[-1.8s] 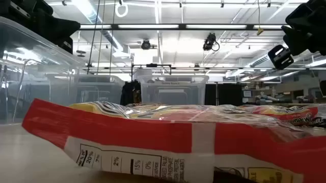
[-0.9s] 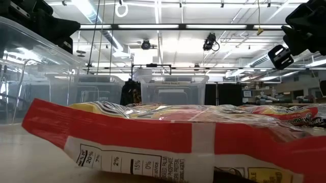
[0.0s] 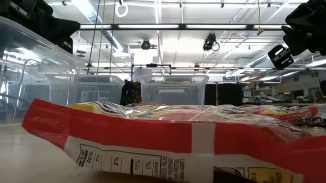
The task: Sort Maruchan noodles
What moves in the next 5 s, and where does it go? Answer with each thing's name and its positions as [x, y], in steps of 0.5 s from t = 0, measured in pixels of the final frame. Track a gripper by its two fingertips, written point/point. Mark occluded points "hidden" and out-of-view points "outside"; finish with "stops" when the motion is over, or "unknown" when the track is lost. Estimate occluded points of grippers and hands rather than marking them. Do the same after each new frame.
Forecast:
black fire noodle packet: [145, 109] [145, 109] [145, 109] [145, 109] [145, 109] [145, 109] [145, 109] [145, 109] [145, 98] [123, 76] [64, 60]
robot's left gripper: [81, 26]/[80, 26] [86, 25]/[85, 24] [87, 23]/[86, 22] [103, 15]/[103, 14] [145, 49]/[148, 45] [159, 80]/[167, 81] [152, 96]/[161, 99] [147, 109]/[154, 114] [146, 108]/[146, 109] [145, 25]/[145, 24] outside
robot's right gripper: [289, 23]/[282, 28] [289, 23]/[282, 29] [289, 22]/[282, 28] [289, 22]/[282, 28] [269, 32]/[265, 36] [266, 22]/[262, 28] [268, 23]/[264, 28] [265, 27]/[261, 32] [265, 28]/[261, 33] [264, 29]/[260, 34] [257, 45]/[255, 48]

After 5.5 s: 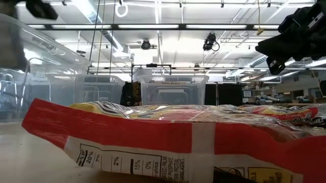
black fire noodle packet: [302, 117] [302, 117] [302, 117] [302, 117] [302, 117] [302, 117] [302, 117] [302, 117] [302, 117] [305, 119] [311, 120]
robot's left gripper: outside outside outside outside outside outside outside [89, 20]/[90, 7] [132, 6]/outside outside outside
robot's right gripper: [257, 46]/[255, 50] [258, 45]/[255, 49] [258, 45]/[255, 50] [253, 57]/[251, 61] [252, 59]/[251, 63] [248, 43]/[247, 47] [237, 17]/[234, 22] [289, 31]/[281, 36] outside outside outside/[301, 81]

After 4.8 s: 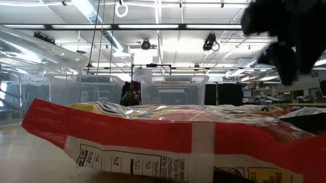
black fire noodle packet: [311, 120] [311, 120] [312, 121] [266, 54] [229, 11] hidden hidden hidden hidden hidden [110, 3]
robot's right gripper: [308, 68]/[288, 81] outside outside [272, 30]/[270, 31] outside outside outside outside outside outside outside

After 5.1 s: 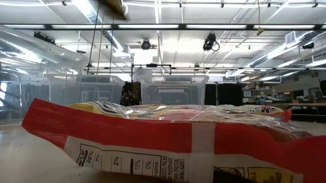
black fire noodle packet: [110, 3] [58, 7] [11, 36] [21, 64] [35, 88] [48, 94] [61, 96] stops
clear plastic bin: [31, 78] [31, 78] [31, 78] [31, 78] [31, 78] [35, 80] [41, 83] [44, 85] stops
robot's left gripper: outside outside outside/[3, 19] [7, 49]/[15, 51] [34, 76]/[41, 78] [50, 83]/[66, 83] [66, 83]/[81, 80] [72, 80]/[86, 76] [85, 61]/[98, 56] [75, 49]/[86, 43] [79, 23]/[85, 14]
robot's right gripper: outside outside outside outside outside outside/[229, 2] outside/[225, 4] outside outside/[230, 10] [240, 62]/[242, 59] [229, 101]/[226, 95]

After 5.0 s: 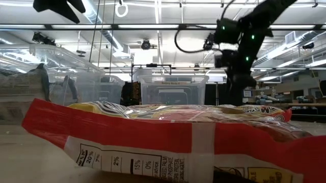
black fire noodle packet: [229, 110] [227, 110] [220, 77] [213, 36] [217, 15] [227, 6] [225, 4] [178, 14] [123, 22] [64, 13] [36, 22]
red and yellow Maruchan packet: [256, 113] [256, 113] [260, 114] [265, 114] stops
robot's left gripper: [79, 23]/[85, 14] [83, 18]/[90, 11] [90, 14]/[95, 4] outside outside outside outside [206, 14]/[207, 8] [114, 26]/[117, 21] [45, 4]/[53, 0] [27, 26]/[37, 26]
robot's right gripper: [229, 101]/[226, 95] [233, 119]/[231, 114] [241, 99]/[241, 99] [221, 5]/[221, 6] outside outside outside outside outside [184, 16]/[186, 22] [182, 20]/[183, 26]

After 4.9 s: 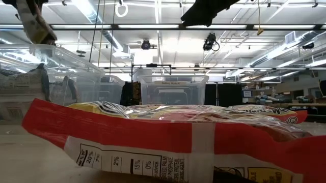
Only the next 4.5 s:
black fire noodle packet: [36, 19] [39, 35] [46, 56] [62, 85] [70, 95] [73, 97] stops
robot's left gripper: [28, 22]/[38, 21] [35, 38]/[44, 39] [37, 55]/[46, 57] [52, 84]/[58, 85] [59, 87]/[71, 87] [66, 83]/[79, 81] [61, 76]/[77, 74] [91, 47]/[104, 37] outside outside
robot's right gripper: [181, 19]/[182, 25] [190, 22]/[191, 29] [201, 18]/[200, 26] [200, 20]/[200, 27] [200, 23]/[200, 31] [197, 16]/[197, 25] [198, 16]/[197, 24] [238, 45]/[229, 51] outside outside

